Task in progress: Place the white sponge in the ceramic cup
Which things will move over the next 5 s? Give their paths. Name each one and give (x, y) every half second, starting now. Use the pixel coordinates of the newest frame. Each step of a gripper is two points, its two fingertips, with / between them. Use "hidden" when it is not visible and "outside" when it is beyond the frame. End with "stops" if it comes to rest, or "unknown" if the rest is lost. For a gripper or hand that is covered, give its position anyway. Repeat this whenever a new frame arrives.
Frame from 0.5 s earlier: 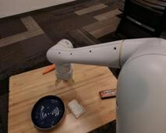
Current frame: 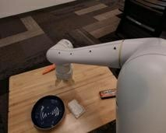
robot's right gripper: (58, 87)/(75, 85) (58, 87)/(75, 85) (58, 87)/(75, 85) (58, 87)/(75, 85) (58, 87)/(75, 85) (58, 87)/(75, 85) (58, 88)/(74, 85) (62, 98)/(78, 92) (71, 107)/(85, 97) (70, 109)/(83, 98) (71, 113)/(81, 100)

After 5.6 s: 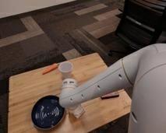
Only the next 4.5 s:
white sponge: (76, 109) (79, 108) (85, 110) (83, 106) (82, 98) (90, 96) (90, 104) (78, 101) (79, 98) (79, 96)
robot's right gripper: (73, 110)/(76, 105) (78, 106)/(79, 105) (88, 110)/(89, 109) (80, 105)/(80, 104) (80, 94)/(81, 93) (92, 97)/(93, 96) (84, 107)/(85, 106) (76, 98)/(77, 97) (75, 99)/(80, 92) (72, 102)/(83, 88)

